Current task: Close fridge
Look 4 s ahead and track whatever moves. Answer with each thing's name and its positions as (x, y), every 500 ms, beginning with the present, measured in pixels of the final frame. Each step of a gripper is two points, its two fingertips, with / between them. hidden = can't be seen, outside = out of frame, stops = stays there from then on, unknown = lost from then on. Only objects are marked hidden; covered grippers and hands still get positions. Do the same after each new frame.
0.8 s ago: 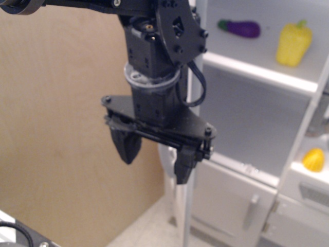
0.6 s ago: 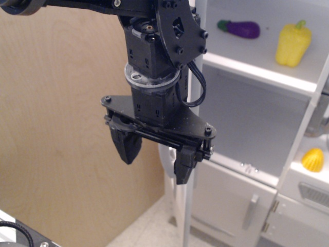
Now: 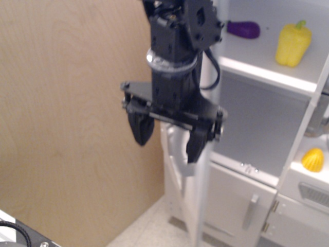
white fridge door with dispenser: (193, 110) (226, 98) (230, 96) (234, 92) (239, 89) (240, 86) (241, 84) stops
black robot gripper: (142, 145)/(192, 163) (146, 118)/(193, 132) (174, 100)/(220, 110) (199, 84)/(244, 92) (210, 72)/(256, 78) (217, 62)/(262, 67) (221, 54)/(265, 56) (218, 57)/(262, 60) (210, 74)/(257, 78)

